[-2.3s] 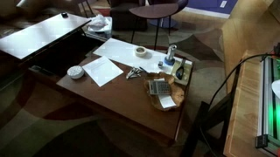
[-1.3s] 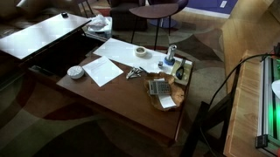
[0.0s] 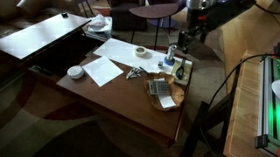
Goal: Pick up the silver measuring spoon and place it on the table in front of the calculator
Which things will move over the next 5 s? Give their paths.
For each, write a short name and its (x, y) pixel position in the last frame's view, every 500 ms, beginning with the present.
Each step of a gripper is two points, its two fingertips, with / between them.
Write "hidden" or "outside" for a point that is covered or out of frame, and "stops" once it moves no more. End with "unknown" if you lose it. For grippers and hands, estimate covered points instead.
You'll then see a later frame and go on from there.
gripper: (201, 42)/(185, 53) (193, 48)/(177, 55) (180, 46)/(164, 50) (176, 48)/(160, 50) (176, 48)/(161, 49) (176, 48)/(161, 50) (174, 45)/(159, 45) (175, 48)/(163, 47) (175, 48)/(162, 46) (183, 47)/(170, 48) (185, 50)/(173, 55)

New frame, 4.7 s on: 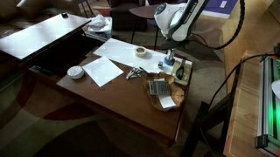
silver measuring spoon: (161, 65) (161, 65) (161, 65) (161, 65) (161, 65) (161, 65) (161, 65) (161, 65) (161, 65) (155, 62) (148, 57)
gripper: (184, 48)/(172, 50) (183, 50)/(171, 55) (182, 54)/(169, 59) (181, 63)/(168, 66) (178, 64)/(165, 66) (166, 66)/(155, 63) (166, 68)/(155, 66) (164, 69)/(154, 67) (161, 69)/(157, 68) (158, 69)/(158, 69) (147, 61)/(147, 61)

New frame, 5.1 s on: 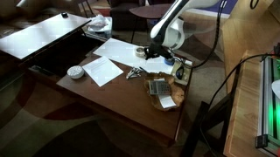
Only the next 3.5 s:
silver measuring spoon: (147, 56) (158, 59) (170, 60) (174, 65) (172, 74) (169, 83) (167, 92) (166, 100)
gripper: (147, 60)/(146, 59) (160, 62)/(160, 62) (177, 63)/(177, 63) (183, 67)/(183, 67) (187, 79)/(187, 79) (180, 90)/(180, 90) (173, 93)/(172, 93) (172, 95)/(171, 96)

